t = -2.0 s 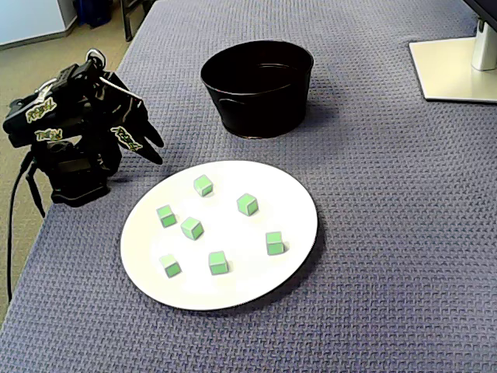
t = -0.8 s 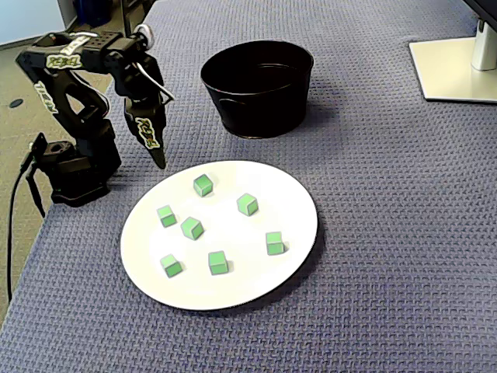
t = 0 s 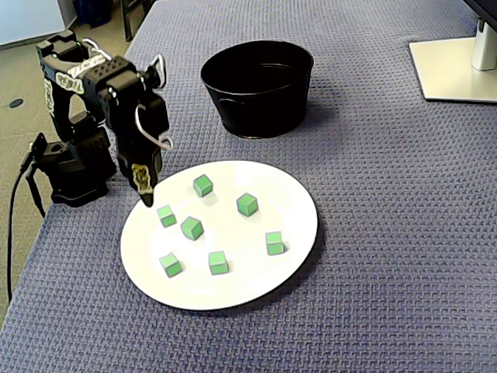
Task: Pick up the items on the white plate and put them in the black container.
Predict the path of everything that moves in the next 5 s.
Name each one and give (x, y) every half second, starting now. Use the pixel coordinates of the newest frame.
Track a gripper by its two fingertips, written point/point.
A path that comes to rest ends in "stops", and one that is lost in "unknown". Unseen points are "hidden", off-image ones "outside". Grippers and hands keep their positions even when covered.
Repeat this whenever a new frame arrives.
green cube: (166, 216) (167, 217) (167, 218) (170, 221) (172, 224) (171, 224) (170, 223) (172, 224) (184, 199) (221, 113) hidden
gripper: (153, 207)/(153, 191) (159, 226)/(160, 208) (164, 236)/(164, 218) (162, 235)/(163, 228) (165, 238)/(165, 224) (176, 233)/(172, 217) (186, 236)/(180, 220) (182, 236)/(181, 232) (183, 219)/(183, 217) (236, 102)/(238, 100) outside

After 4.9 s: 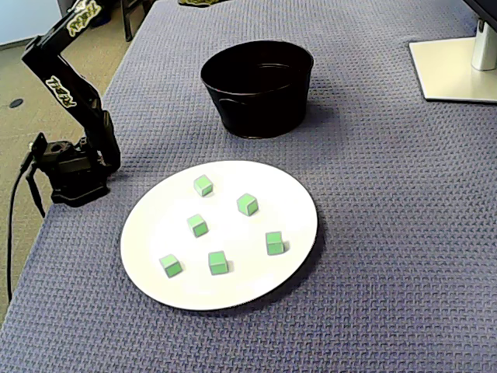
green cube: hidden (256, 54) (278, 87) stops
green cube: (203, 185) (203, 185) (203, 185) (203, 185) (203, 185) (203, 185) (202, 186) (199, 183) (207, 148) hidden (256, 72)
gripper: outside (262, 60)/(262, 57) (257, 53)/(269, 26) (205, 111)/(241, 94) (177, 164)/(208, 158) (180, 185)/(208, 178) (183, 193)/(203, 188) (186, 197)/(188, 196) (193, 121)/(196, 119) outside (253, 86)/(254, 84)

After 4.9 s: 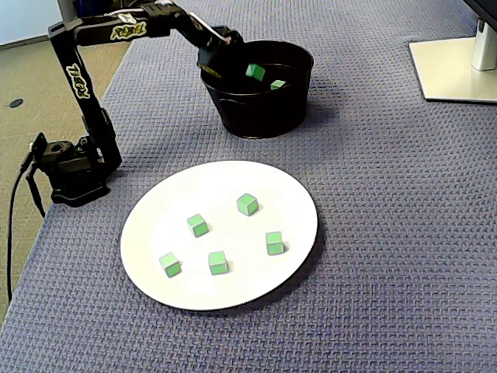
green cube: (197, 225) (197, 225) (197, 225) (197, 225) (197, 225) (196, 226) (192, 229) (197, 147) hidden (248, 59) (262, 80)
gripper: (253, 75)/(254, 72) (247, 64)/(265, 35) (183, 74)/(219, 40) (174, 197)/(206, 182) (170, 228)/(199, 215) (178, 243)/(203, 231) (181, 246)/(185, 244) (196, 215)/(199, 214) outside (246, 52)/(247, 49) (244, 88)/(264, 64)

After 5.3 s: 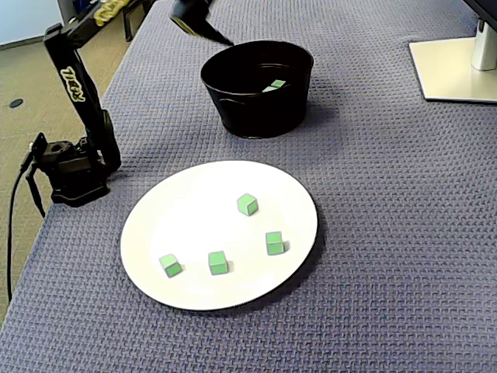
green cube: (247, 204) (247, 204) (247, 204) (247, 205) (246, 207) (246, 210) (228, 138) (217, 7) (242, 28) (249, 54) (255, 81)
gripper: (232, 51)/(262, 13) (209, 79)/(213, 75) (243, 182)/(245, 181) (232, 213)/(245, 201) (237, 223)/(251, 210) (240, 227)/(246, 221) (236, 197)/(239, 196) outside (249, 76)/(250, 73) (234, 71)/(263, 29) (217, 146)/(278, 93)

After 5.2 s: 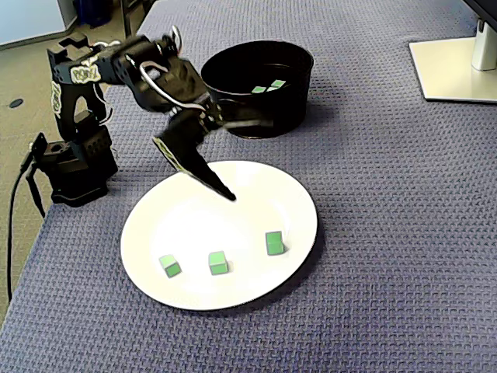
green cube: (274, 243) (274, 243) (274, 243) (272, 246) (262, 253) (259, 254) (256, 258) (257, 250) (275, 180) (261, 130) (247, 81)
gripper: (231, 194)/(290, 148) (255, 255)/(285, 221) (272, 260)/(293, 228) (282, 266)/(292, 251) (282, 269)/(283, 268) (266, 275)/(283, 257) (251, 281)/(271, 261) (248, 278)/(250, 276) (273, 163)/(275, 160) outside (237, 71)/(239, 70)

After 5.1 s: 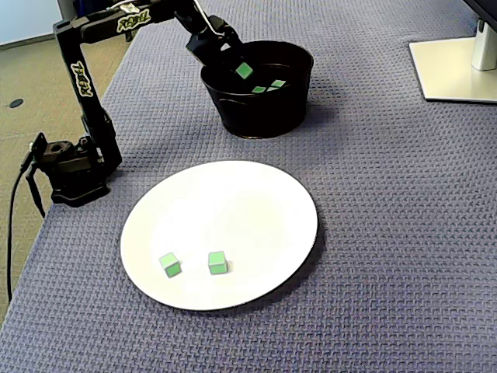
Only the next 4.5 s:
green cube: (170, 265) (170, 265) (170, 265) (170, 265) (170, 265) (170, 265) (164, 267) (159, 269) (163, 138) hidden
gripper: (237, 77)/(240, 74) (214, 33)/(237, 1) (143, 125)/(188, 102) (135, 219)/(188, 204) (138, 260)/(186, 241) (143, 274)/(185, 257) (147, 282)/(179, 269) (148, 283)/(158, 279) (147, 280)/(150, 279) outside

